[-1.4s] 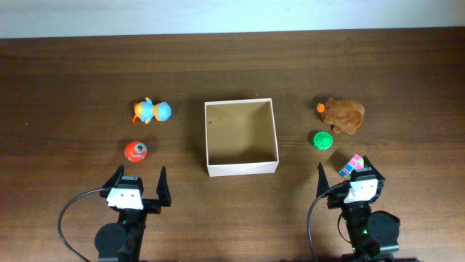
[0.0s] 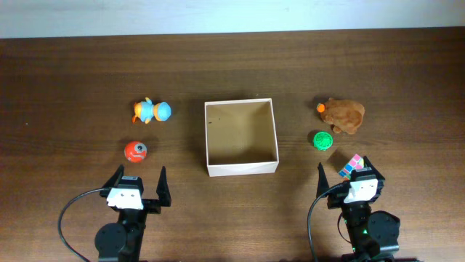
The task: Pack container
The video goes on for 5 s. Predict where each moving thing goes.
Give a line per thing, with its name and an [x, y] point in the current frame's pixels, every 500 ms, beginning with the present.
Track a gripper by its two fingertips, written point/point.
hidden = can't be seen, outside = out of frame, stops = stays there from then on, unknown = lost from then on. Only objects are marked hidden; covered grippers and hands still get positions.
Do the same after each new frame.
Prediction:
robot's right gripper: [321, 164]/[360, 159] [318, 165]/[356, 157] [320, 163]/[359, 155] [322, 137]/[362, 129] [306, 127]/[340, 124] [306, 128]/[338, 134] [314, 119]/[346, 127] [354, 147]/[381, 168] [346, 146]/[369, 169] [340, 153]/[365, 171] [343, 156]/[362, 168]

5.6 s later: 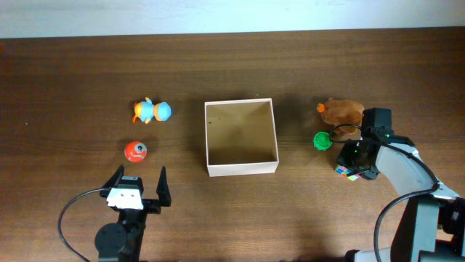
multicoloured puzzle cube: [349, 167] [348, 165] [340, 148] [328, 106] [262, 120] [255, 117] hidden hidden hidden hidden hidden
robot's right gripper: [342, 160]/[357, 168] [340, 157]/[355, 166] [332, 139]/[347, 146] [322, 103]/[337, 105] [254, 119]/[270, 113] [247, 115]/[262, 110] [248, 117]/[264, 112] [250, 115]/[266, 112] [249, 115]/[268, 111] [241, 119]/[258, 114] [229, 121]/[229, 121]

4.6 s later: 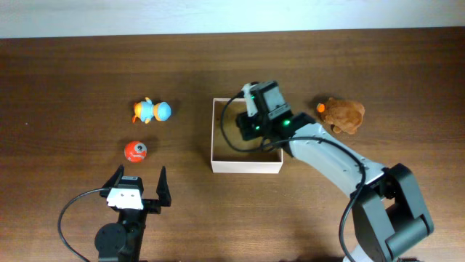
robot's right gripper: [236, 122]/[247, 119] [229, 121]/[229, 121] [234, 120]/[234, 120] [244, 119]/[244, 119] [249, 117]/[249, 117] [255, 113]/[255, 113] [258, 115]/[258, 115] [235, 136]/[235, 136] [225, 145]/[225, 145] [221, 149]/[221, 149] [221, 149]/[221, 149]

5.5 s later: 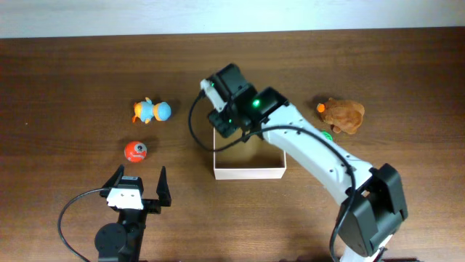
brown plush animal with orange ball: [342, 116] [342, 116] [342, 116] [342, 116] [344, 117] [344, 118] [344, 108] [318, 92] [267, 100] [245, 115] [233, 121]
robot's right gripper: [215, 122]/[228, 111] [283, 98]/[314, 92] [330, 89]/[362, 97] [337, 100]/[365, 109] [345, 111]/[353, 113] [348, 113]/[349, 113] [352, 105]/[352, 105] [339, 83]/[339, 83] [269, 102]/[269, 102] [248, 116]/[248, 116] [240, 117]/[240, 117]

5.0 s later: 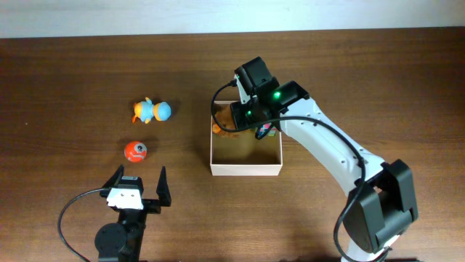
green round toy: hidden hidden hidden hidden [323, 140] [323, 140] [323, 140] [323, 141] [324, 141] [324, 138] [322, 128]
robot's right gripper: [240, 117]/[240, 117] [240, 116]/[245, 114] [236, 118]/[251, 114] [247, 125]/[252, 123] [324, 106]/[332, 107] [316, 133]/[337, 137] [314, 133]/[337, 139] [315, 135]/[335, 140] [315, 139]/[334, 143] [317, 141]/[330, 143] [313, 131]/[325, 133]

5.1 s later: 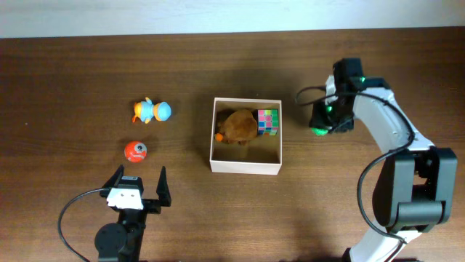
green round toy: [321, 127] hidden hidden hidden hidden [259, 149] [259, 149] [259, 149] [259, 149] [258, 148] [256, 146]
robot's right gripper: [311, 123]/[323, 125] [281, 112]/[292, 110] [257, 138]/[268, 132] [262, 141]/[274, 136] [261, 144]/[273, 138] [256, 147]/[277, 137] [250, 149]/[263, 142] [244, 156]/[248, 153] [240, 151]/[244, 149] [235, 146]/[238, 144] [234, 140]/[237, 138]

